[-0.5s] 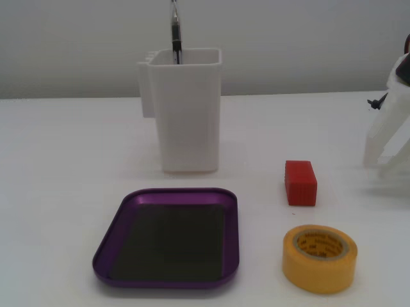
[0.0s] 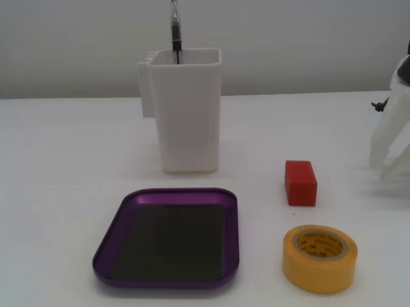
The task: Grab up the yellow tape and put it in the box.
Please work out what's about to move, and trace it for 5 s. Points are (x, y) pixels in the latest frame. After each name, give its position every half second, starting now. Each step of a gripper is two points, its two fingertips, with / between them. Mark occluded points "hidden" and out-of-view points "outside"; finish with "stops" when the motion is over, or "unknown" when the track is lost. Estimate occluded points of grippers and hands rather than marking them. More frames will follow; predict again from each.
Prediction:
yellow tape roll: (320, 258) (320, 258) (320, 258) (320, 258) (320, 258) (320, 258) (320, 258) (321, 252) (324, 235) (276, 164) (200, 138)
white robot gripper: (373, 168)/(382, 180) (367, 160)/(376, 171) (361, 153)/(369, 163) (355, 146)/(367, 155) (349, 146)/(382, 146) (351, 189)/(391, 178) (335, 233)/(376, 217) (331, 245)/(368, 228) (333, 236)/(359, 226) (285, 161)/(314, 163) (208, 137)/(232, 158)

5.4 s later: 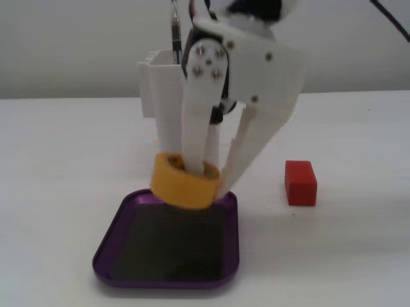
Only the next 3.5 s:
yellow tape roll: (186, 181) (176, 213) (145, 250) stops
white robot gripper: (194, 179)/(217, 198) (186, 212)/(210, 230) (177, 225)/(209, 231) (212, 171)/(248, 175) outside outside (360, 137)/(378, 151) (368, 165)/(378, 172)

